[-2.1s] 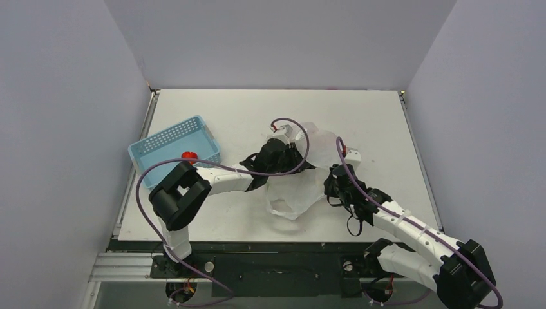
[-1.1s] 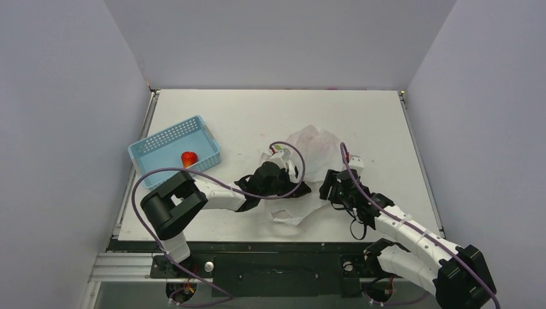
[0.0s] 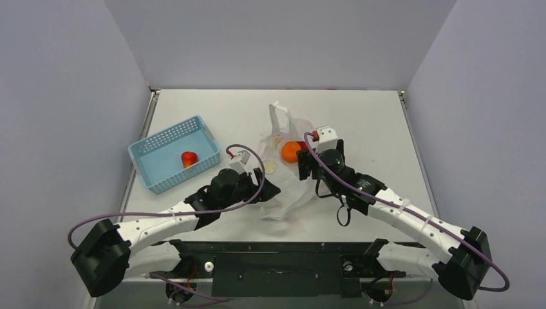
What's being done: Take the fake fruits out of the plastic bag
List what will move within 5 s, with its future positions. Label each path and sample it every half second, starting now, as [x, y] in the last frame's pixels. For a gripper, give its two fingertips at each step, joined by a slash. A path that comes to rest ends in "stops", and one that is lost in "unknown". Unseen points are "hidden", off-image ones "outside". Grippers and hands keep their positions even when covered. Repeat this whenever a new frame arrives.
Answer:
white plastic bag: [288, 166] [295, 172] [297, 170] [297, 170] [299, 168] [304, 164] [306, 166] [303, 173] stops
dark grape bunch: hidden hidden [310, 162] hidden hidden hidden [311, 167] [311, 163] [304, 159] [253, 148] [214, 141]
red chili pepper: [305, 146] hidden [316, 156] [321, 162] [322, 162] hidden hidden [322, 165] [322, 166] hidden hidden
robot's left gripper: [267, 191]/[280, 189] [287, 175]/[299, 176] [304, 166]/[312, 167] [301, 170]/[309, 171] [303, 169]/[308, 170] [305, 168]/[306, 168] [309, 159]/[311, 159] [309, 151]/[311, 151] [306, 149]/[307, 149] [247, 130]/[248, 130] [202, 133]/[203, 133]
robot's right gripper: [300, 163]/[325, 155] [311, 150]/[337, 148] [328, 163]/[333, 163] [329, 164]/[332, 164] [327, 168]/[330, 168] [320, 175]/[336, 177] [332, 182]/[334, 183] stops

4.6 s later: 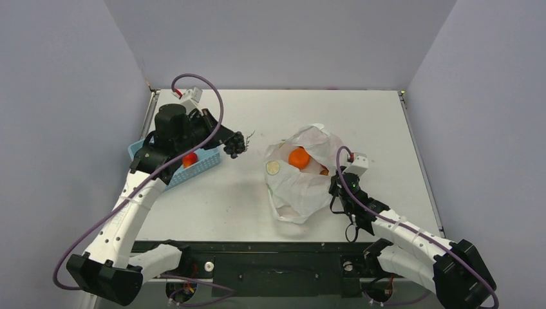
dark grape bunch: [235, 144] [206, 140] [198, 132] [201, 141] stops
orange: [299, 158] [299, 159] [298, 159] [298, 159] [297, 158] [298, 158] [298, 158] [299, 156] [303, 151] [306, 150] [301, 151]
robot's left gripper: [232, 134]/[234, 134] [198, 131]/[199, 130] [195, 120]/[196, 120] [191, 140]/[201, 135] [237, 161]/[247, 159] [291, 173]/[303, 177] [292, 160]/[307, 165] [286, 152]/[307, 159] [291, 147]/[312, 154] [293, 148]/[315, 154] [294, 153]/[312, 157]

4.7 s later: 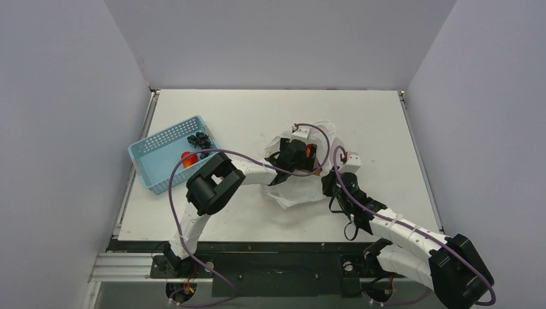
white plastic bag: [302, 166] [301, 164] [300, 163] [299, 161] [296, 161] [291, 161] [290, 164] [292, 165] [292, 165] [289, 167] [286, 184]
orange: [307, 151] [296, 151] [285, 151] [254, 148] [192, 143] [177, 151] [174, 149] [181, 153] stops
brown kiwi: [318, 172] [317, 172] [316, 172] [315, 172] [311, 174] [306, 174] [308, 174] [310, 173] [309, 174] [303, 178] hidden
red chili pepper: hidden hidden hidden [307, 147] hidden hidden hidden [296, 149] hidden [292, 155] [293, 173]
robot's left gripper: [292, 154]/[311, 159] [293, 151]/[311, 156] [290, 150]/[308, 152] [247, 153]/[264, 150] [180, 154]/[197, 143] [169, 154]/[185, 143] [166, 153]/[182, 143] [170, 154]/[190, 143] [188, 153]/[210, 143] [249, 173]/[269, 173] [279, 180]/[299, 184]
robot's right gripper: [323, 178]/[324, 178] [323, 178]/[324, 178] [323, 179]/[324, 179] [322, 179]/[323, 179] [320, 180]/[321, 180] [312, 182]/[313, 181] [313, 179]/[315, 179] [317, 176]/[319, 176] [318, 178]/[319, 178] [305, 184]/[306, 183] [315, 190]/[317, 190]

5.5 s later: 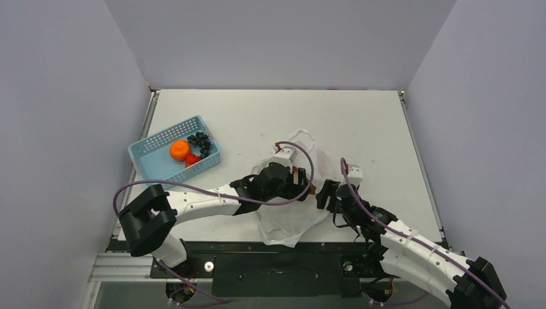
white plastic bag: [292, 188] [292, 186] [295, 191] [298, 195] [301, 196] stops
brown kiwi: [311, 190] [309, 187] [309, 189] [312, 194] [317, 195] [320, 196] [321, 193] hidden [304, 181] [271, 168] [201, 151]
red chili pepper: [300, 175] [297, 171] [301, 174] [310, 180] [311, 181] [313, 180] [317, 180] hidden [319, 181] stops
robot's left gripper: [293, 184]/[310, 189] [282, 184]/[300, 188] [287, 193]/[305, 196] [296, 206]/[313, 210] [301, 191]/[320, 195] [306, 190]/[323, 193] [311, 192]/[325, 197] [312, 193]/[324, 197] [306, 187]/[318, 190] [265, 170]/[276, 171] [191, 157]/[204, 153]
robot's right gripper: [318, 196]/[334, 197] [309, 184]/[331, 181] [321, 174]/[325, 174] [327, 180]/[330, 180] [325, 186]/[343, 192] [330, 199]/[333, 200] stops

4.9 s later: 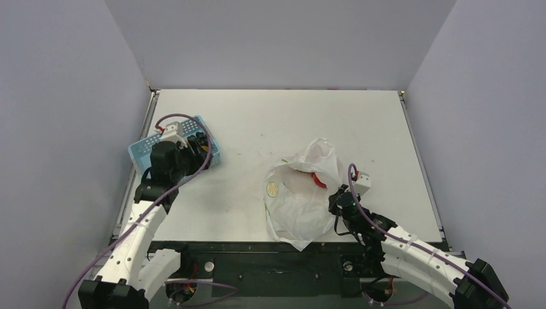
white plastic bag: [303, 193] [303, 193] [303, 193] [303, 193] [302, 193] [301, 193] [298, 193] [296, 193] [297, 189] [299, 182] [304, 178]
brown kiwi: [204, 149] [180, 162] [168, 171] stops
robot's left gripper: [198, 158]/[211, 155] [174, 164]/[184, 157] [165, 171]/[182, 160] [167, 165]/[186, 155] [235, 181]/[249, 181] [289, 195]/[304, 199] [302, 192]/[317, 195] [304, 189]/[320, 192] [304, 180]/[321, 183] [309, 175]/[328, 179] [311, 176]/[317, 177]
robot's right gripper: [330, 197]/[331, 197] [330, 197]/[331, 197] [330, 197]/[331, 197] [330, 196]/[331, 197] [329, 196]/[330, 196] [328, 196]/[331, 196] [323, 183]/[344, 186] [325, 180]/[326, 180] [326, 176]/[328, 176] [328, 180]/[330, 180] [329, 184]/[330, 184]

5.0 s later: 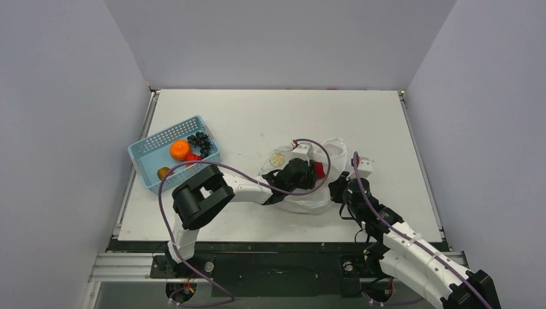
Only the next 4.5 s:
dark red apple: [317, 170] [315, 171] [315, 171] [316, 170] hidden [311, 170] [283, 169] [202, 150] [165, 154] [156, 153]
robot's left gripper: [310, 176]/[316, 177] [303, 173]/[318, 176] [301, 172]/[321, 177] [302, 166]/[322, 173] [306, 163]/[321, 168] [300, 175]/[315, 180] [275, 164]/[289, 166] [191, 152]/[206, 146] [154, 162]/[165, 148] [141, 156]/[150, 141]

